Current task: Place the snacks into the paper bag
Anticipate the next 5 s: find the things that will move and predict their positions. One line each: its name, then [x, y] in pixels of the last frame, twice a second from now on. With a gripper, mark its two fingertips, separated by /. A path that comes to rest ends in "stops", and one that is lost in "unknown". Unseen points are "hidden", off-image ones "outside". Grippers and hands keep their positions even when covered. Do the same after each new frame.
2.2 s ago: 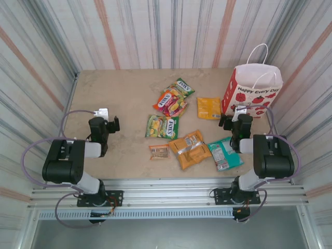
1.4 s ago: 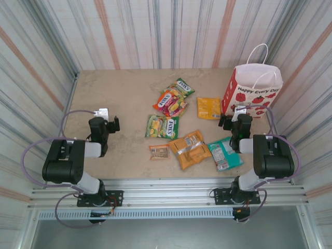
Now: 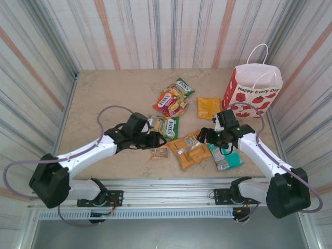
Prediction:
large orange snack pouch: [190, 149] [190, 149] [190, 149] [192, 150] [183, 135] [179, 130] [186, 116] [209, 91] [232, 65] [246, 62] [252, 71]
robot's left gripper: [157, 144]/[166, 142] [170, 151]/[180, 148] [173, 152]/[182, 149] [177, 147]/[178, 147] [171, 129]/[171, 130] [167, 122]/[167, 122] [168, 120]/[168, 120] [155, 100]/[163, 109] [153, 98]/[161, 105] [158, 98]/[166, 106] [160, 99]/[168, 105]
robot's right gripper: [198, 139]/[214, 143] [196, 136]/[211, 141] [195, 136]/[209, 142] [195, 136]/[210, 141] [197, 125]/[212, 121] [184, 132]/[193, 122] [183, 124]/[184, 123] [205, 93]/[205, 93] [242, 57]/[242, 57] [259, 63]/[259, 63] [261, 73]/[261, 72]

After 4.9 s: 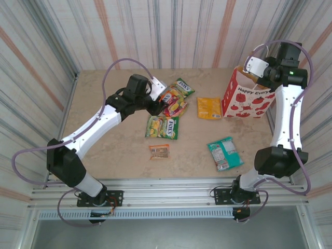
red and white paper bag: [252, 91] [252, 91] [252, 91] [252, 91] [251, 91] [252, 91] [252, 91] [244, 94] [232, 102] [235, 108] [234, 106]
yellow snack packet: [209, 108] [209, 108] [209, 108] [209, 108] [209, 108] [209, 108] [209, 108] [205, 109] [193, 114] [192, 117] [192, 117]
robot's right gripper: [261, 72]/[261, 72] [260, 78]/[265, 67] [265, 74]/[272, 62] [268, 73]/[271, 69] [259, 80]/[268, 71] [239, 75]/[252, 69] [228, 77]/[240, 78] [223, 83]/[223, 83] [203, 96]/[203, 96] [216, 93]/[216, 93] [211, 90]/[220, 85]

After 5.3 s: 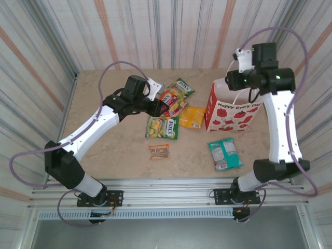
teal snack pouch: [225, 155] [225, 155] [225, 155] [225, 155] [224, 154] [226, 153] [225, 146] [221, 126] [217, 96] [231, 82] [231, 85]
robot's left gripper: [161, 105]/[168, 108] [161, 112]/[168, 115] [160, 119]/[167, 122] [159, 122]/[166, 125] [158, 123]/[165, 126] [158, 125]/[165, 127] [157, 125]/[165, 128] [157, 124]/[164, 126] [157, 121]/[164, 124] [154, 120]/[161, 123] [155, 118]/[162, 120]
robot's right gripper: [226, 81]/[239, 78] [228, 127]/[239, 133] [221, 157]/[227, 168] [220, 162]/[222, 172] [220, 162]/[221, 172] [221, 165]/[221, 165] [227, 154]/[227, 154] [223, 135]/[223, 135] [220, 98]/[220, 98] [237, 84]/[237, 84] [238, 87]/[238, 87]

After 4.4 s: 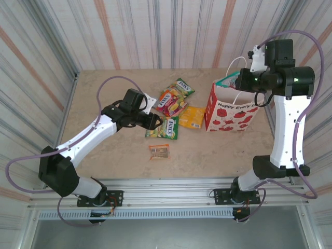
teal snack pouch: [231, 81] [231, 84] [232, 90] [229, 91] [227, 89] hidden hidden hidden hidden hidden hidden
red and white paper bag: [234, 104] [234, 104] [234, 105] [233, 105] [233, 104] [233, 106] [234, 107] [232, 107] [223, 112] stops
yellow snack packet: [192, 117] [192, 117] [192, 117] [192, 117] [192, 117] [192, 117] [192, 117] [192, 117] [187, 118] stops
robot's left gripper: [154, 120]/[161, 123] [155, 118]/[162, 121] [156, 117]/[163, 120] [156, 117]/[164, 120] [156, 117]/[164, 120] [156, 116]/[164, 119] [157, 116]/[165, 119] [157, 117]/[165, 119] [157, 118]/[165, 120] [146, 124]/[154, 123] [146, 127]/[154, 125]
robot's right gripper: [236, 83]/[236, 83] [239, 86]/[239, 86] [239, 92]/[239, 92] [238, 93]/[238, 93] [234, 90]/[234, 90] [236, 93]/[244, 85] [219, 92]/[229, 89] [207, 99]/[214, 99] [201, 98]/[201, 98] [196, 95]/[206, 95] [188, 98]/[199, 95]

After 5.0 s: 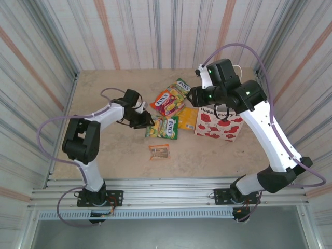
green Fox's candy bag: [162, 127] [162, 127] [161, 116] [165, 103] [169, 90] [173, 87] [194, 86] [218, 86] [224, 89] [221, 92] [231, 88]
robot's left gripper: [146, 127]/[154, 125] [149, 127]/[154, 126] [152, 119]/[153, 119] [151, 101]/[152, 101] [155, 90]/[155, 91] [157, 87]/[158, 88] [155, 83]/[159, 87] [152, 86]/[158, 89] [153, 89]/[159, 91] stops
robot's right gripper: [188, 98]/[199, 95] [187, 101]/[197, 99] [186, 104]/[196, 100] [182, 99]/[192, 96] [181, 94]/[190, 93] [180, 92]/[187, 90] [192, 85]/[193, 85] [231, 76]/[231, 76] [232, 91]/[232, 92] [222, 86]/[223, 86] [236, 82]/[237, 82]

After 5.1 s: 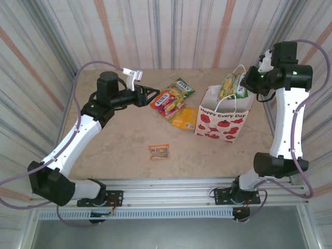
green Fox's candy bag: [233, 87] [229, 90] [228, 95] [228, 100] [222, 102] [222, 105] hidden hidden hidden hidden hidden
robot's left gripper: [153, 90]/[159, 92] [153, 91]/[159, 93] [153, 91]/[159, 93] [154, 92]/[159, 93] [154, 93]/[159, 95] [154, 93]/[159, 95] [153, 96]/[158, 98] [152, 124]/[159, 122] [150, 146]/[158, 145] [150, 150]/[158, 149] [152, 151]/[156, 151]
robot's right gripper: [241, 84]/[242, 85] [234, 94]/[235, 94] [233, 91]/[234, 91] [231, 99]/[232, 99] [221, 97]/[222, 97] [221, 102]/[222, 102] [237, 104]/[246, 107] [229, 104]/[239, 106] [205, 115]/[213, 114] [196, 114]/[203, 113] [195, 114]/[202, 113]

